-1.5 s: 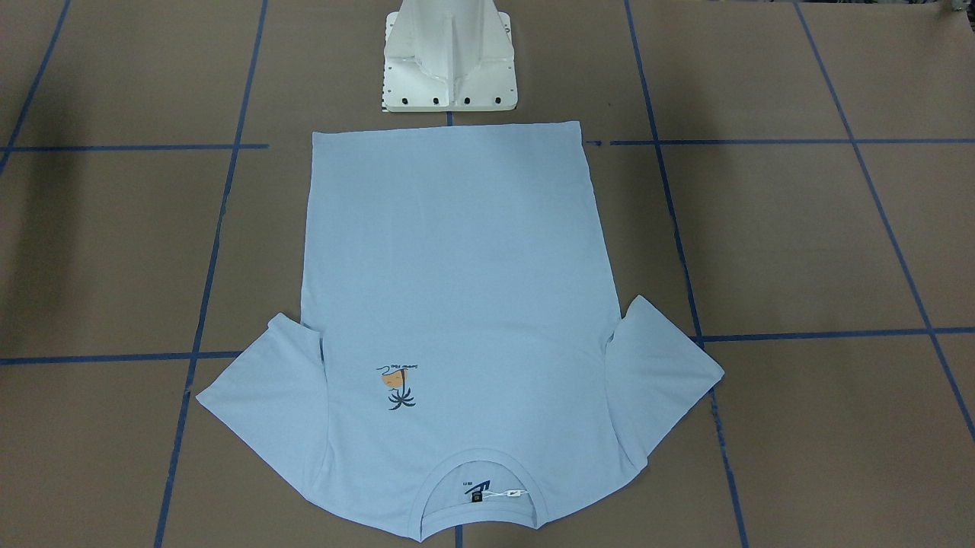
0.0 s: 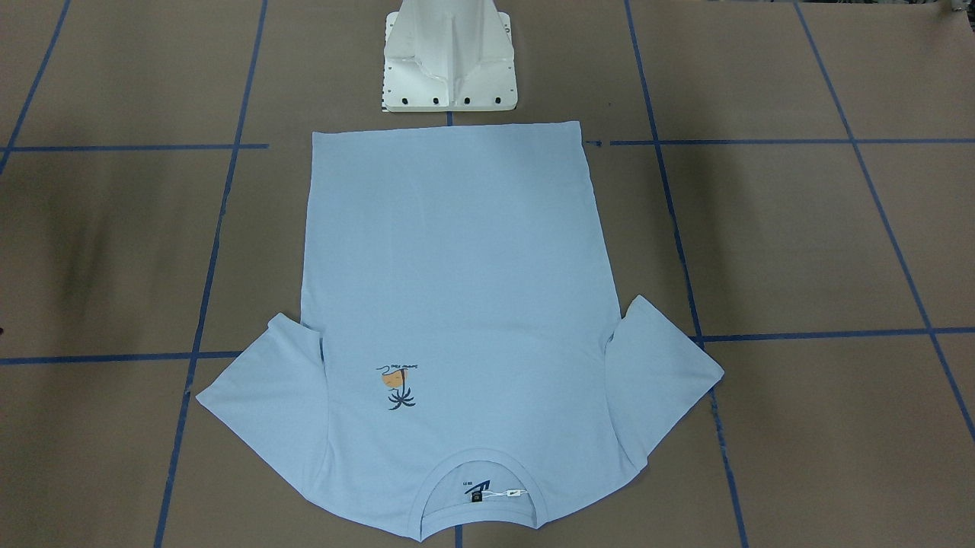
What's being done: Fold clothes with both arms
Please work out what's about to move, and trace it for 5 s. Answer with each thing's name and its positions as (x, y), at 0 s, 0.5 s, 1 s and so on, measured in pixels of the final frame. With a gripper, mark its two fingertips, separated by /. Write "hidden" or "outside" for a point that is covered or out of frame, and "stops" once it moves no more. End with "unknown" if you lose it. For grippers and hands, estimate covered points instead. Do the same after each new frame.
robot's right gripper: outside (169, 389)/(115, 394) (210, 391)/(176, 392) (208, 392)/(185, 392) (214, 391)/(194, 392) (212, 395)/(195, 396) (208, 399)/(191, 400) (206, 408)/(201, 408) (202, 410)/(201, 410) (267, 388)/(266, 388) (344, 379)/(344, 379)

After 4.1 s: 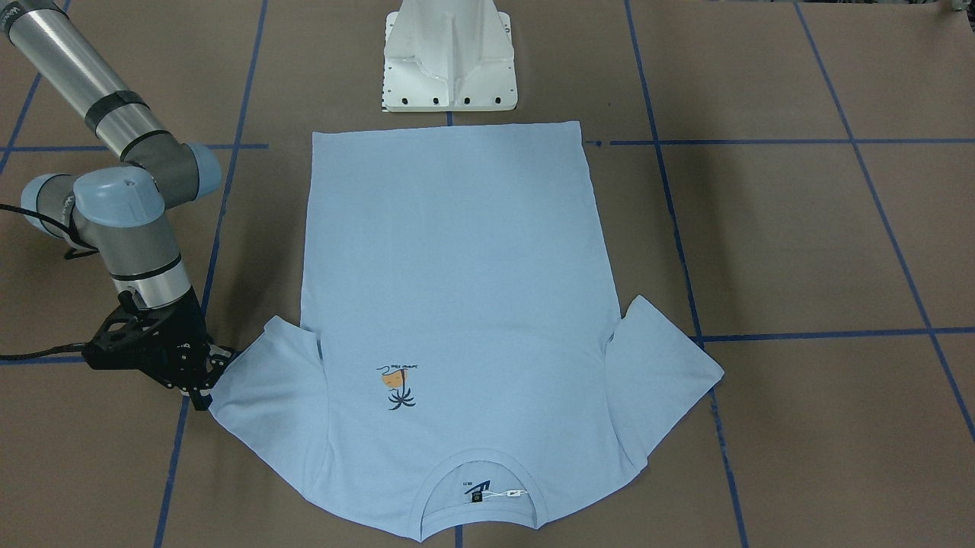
robot's left gripper: outside outside outside outside outside outside outside/(931, 278) (864, 351)/(830, 349) (750, 369)/(721, 372) (732, 378)/(705, 382) (721, 373)/(695, 377)
robot's right gripper: (207, 407)/(207, 407) (295, 382)/(295, 382) (356, 379)/(356, 379) (388, 383)/(371, 380) (397, 375)/(336, 371) (204, 341)/(117, 355) outside outside stops

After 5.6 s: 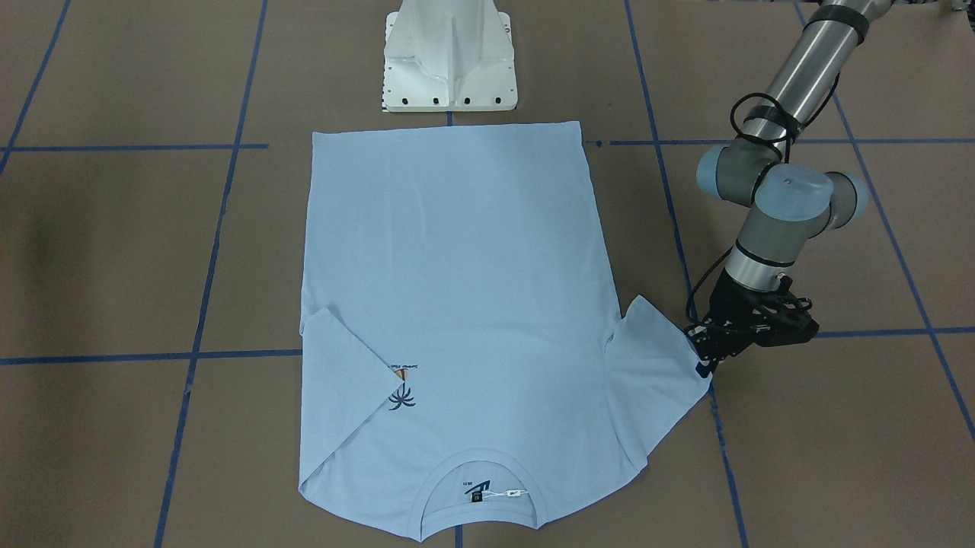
robot's left gripper: (702, 375)/(701, 375) (659, 381)/(658, 381) (606, 377)/(605, 377) (591, 381)/(590, 382) (586, 377)/(576, 379) (598, 360)/(549, 369) (614, 311)/(558, 313) (610, 232)/(555, 226) (599, 165)/(552, 159) (574, 127)/(545, 129) (576, 120)/(553, 124)
robot's right gripper: outside outside outside outside outside outside (18, 259)/outside (191, 209)/(130, 215) (284, 147)/(236, 146) (317, 127)/(272, 127) (321, 123)/(277, 125)

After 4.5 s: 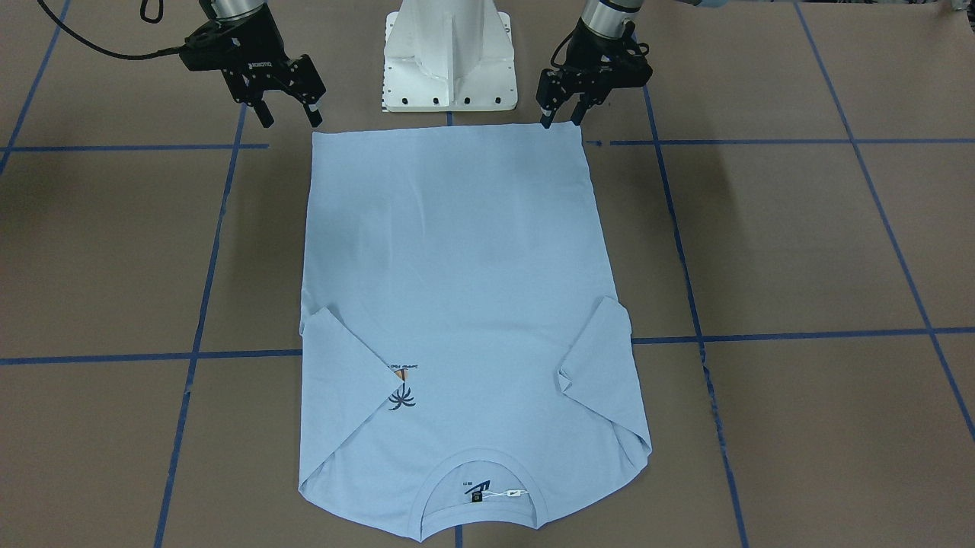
robot's left gripper: (573, 125)/(545, 127) (577, 121)/(554, 124) (582, 125)/(559, 129) (581, 127)/(561, 130) (577, 128)/(564, 131) (568, 128)/(568, 128) (562, 122)/(561, 122) stops
robot's right gripper: (317, 126)/(273, 127) (321, 123)/(277, 125) (321, 124)/(277, 125) (321, 125)/(276, 126) (321, 125)/(276, 126) (322, 131)/(280, 131) (320, 139)/(289, 136) (334, 148)/(306, 145) stops

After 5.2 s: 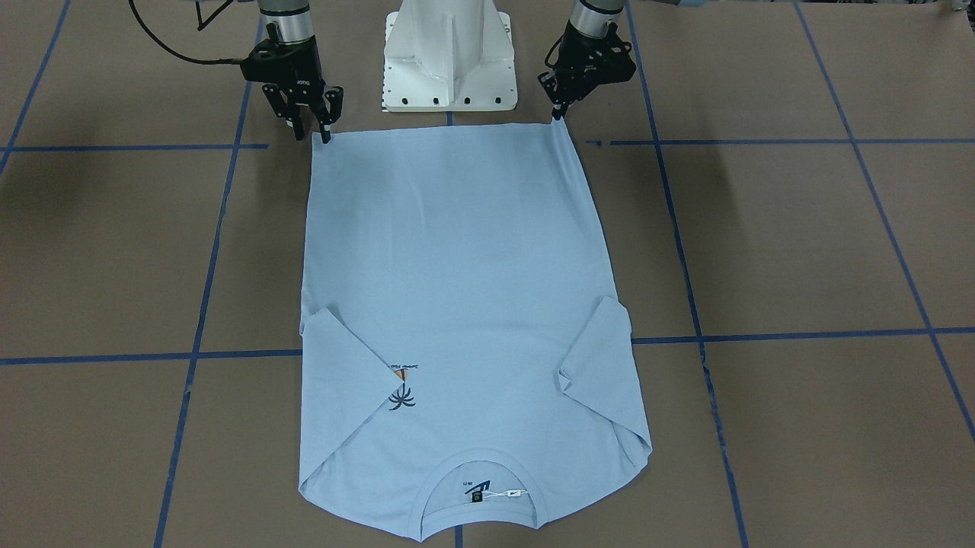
light blue T-shirt: (465, 330) (465, 330) (463, 320) (460, 308) (460, 276) (460, 246) (463, 271) (465, 297) (468, 321) stops
robot's left gripper: (556, 120)/(556, 120) (556, 120)/(556, 120) (555, 119)/(555, 119) (549, 74)/(548, 74) outside (588, 55)/(587, 55) (627, 181)/(627, 181) (630, 298)/(629, 298) (634, 359)/(634, 360) (637, 373)/(636, 373) (637, 372)/(636, 372)
robot's right gripper: (327, 142)/(303, 140) (321, 143)/(309, 141) (318, 141)/(317, 140) (310, 95)/(309, 95) (289, 33)/(289, 33) (303, 76)/(302, 76) (295, 207)/(294, 206) (302, 313)/(301, 313) (300, 361)/(299, 361) (293, 372)/(292, 371) (295, 375)/(288, 373)

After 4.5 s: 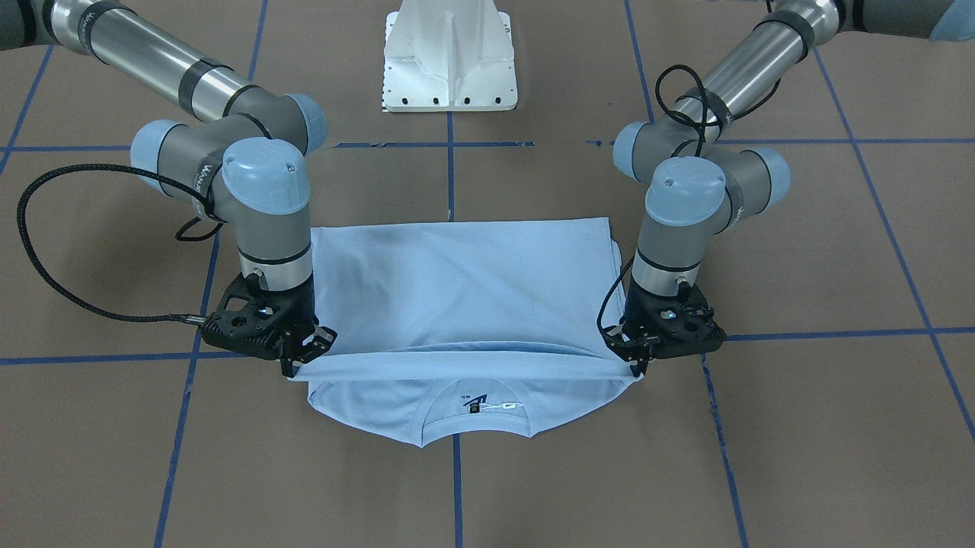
light blue T-shirt: (468, 324) (468, 325) (468, 325) (468, 326) (468, 326) (468, 326) (468, 326) (487, 334) (515, 347) (541, 360) (555, 371)
robot's left gripper: (637, 373)/(636, 373) (637, 371)/(635, 372) (658, 329)/(611, 328) (634, 257)/(584, 253) (625, 239)/(586, 237) (611, 234)/(587, 233) (600, 232)/(592, 231) (614, 230)/(613, 230) (677, 284)/(677, 284) (725, 383)/(725, 383) (755, 443)/(748, 442)
robot's right gripper: (293, 372)/(292, 372) (296, 375)/(287, 373) (326, 373)/(270, 365) (331, 370)/(269, 363) (329, 370)/(266, 363) (327, 370)/(265, 363) (327, 370)/(265, 364) (328, 370)/(266, 364) (329, 370)/(266, 364) (330, 368)/(268, 362) (342, 362)/(279, 357)

